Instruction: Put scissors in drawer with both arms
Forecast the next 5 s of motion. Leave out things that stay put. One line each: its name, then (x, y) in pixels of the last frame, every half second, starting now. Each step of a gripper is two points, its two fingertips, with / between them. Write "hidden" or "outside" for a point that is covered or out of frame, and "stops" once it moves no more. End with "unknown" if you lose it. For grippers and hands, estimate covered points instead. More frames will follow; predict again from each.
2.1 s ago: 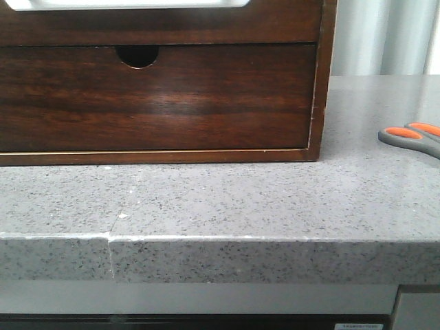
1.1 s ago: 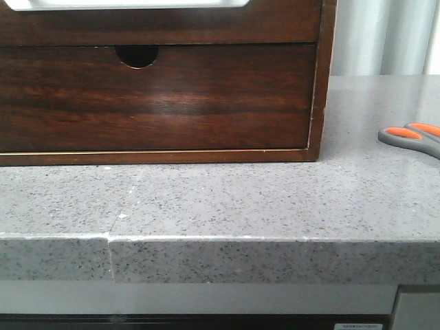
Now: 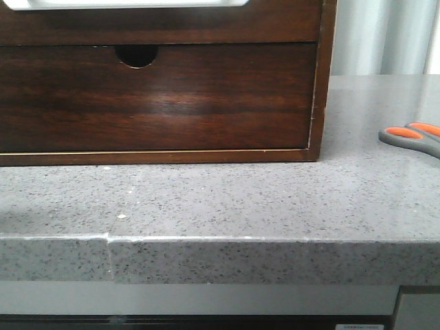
grey and orange scissors: (421, 140) (425, 139) (425, 139) (425, 139) (425, 139) (425, 139) (425, 139) (425, 139) (428, 138) (433, 137) (434, 137)
wooden drawer with white handle: (148, 16) (153, 16) (153, 16) (156, 15) (158, 18) (167, 22) (170, 24) (174, 29) (181, 31) (192, 30) (196, 30)
dark wooden cabinet: (151, 81) (157, 80) (157, 80) (160, 80) (155, 81) (158, 82) (158, 82) (162, 82) (173, 82) (188, 82) (194, 82)
left gripper: outside (37, 12)/(14, 1) (62, 9)/(40, 1) (69, 4)/(52, 0) (23, 5)/(10, 0) outside outside outside outside outside outside

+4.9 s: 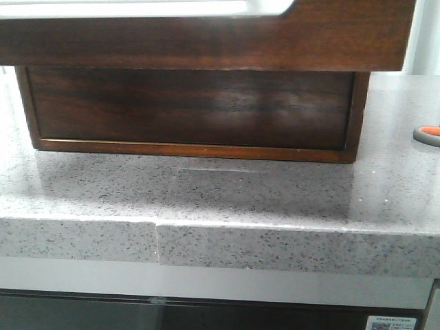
grey and orange scissors: (434, 137) (434, 137) (434, 137) (434, 137) (433, 136) (433, 122) (437, 103) hidden hidden hidden hidden
right gripper: outside outside outside (432, 85)/(439, 92) (429, 90)/(439, 95) (428, 95)/(439, 96) outside outside outside outside outside

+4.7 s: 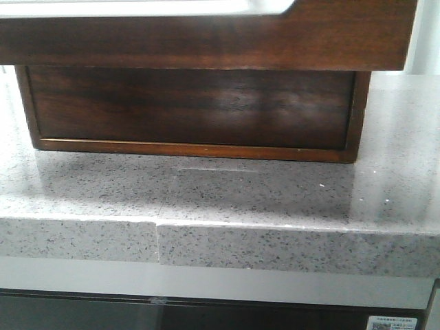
wooden drawer with white handle: (196, 30) (196, 30) (196, 30) (196, 30) (196, 30) (199, 30) (205, 30) (209, 29) (212, 29) (208, 30) (207, 30)
dark wooden cabinet: (194, 82) (194, 82) (194, 82) (194, 82) (194, 82) (198, 81) (205, 81) (210, 80) (212, 80) (208, 80) (207, 80)

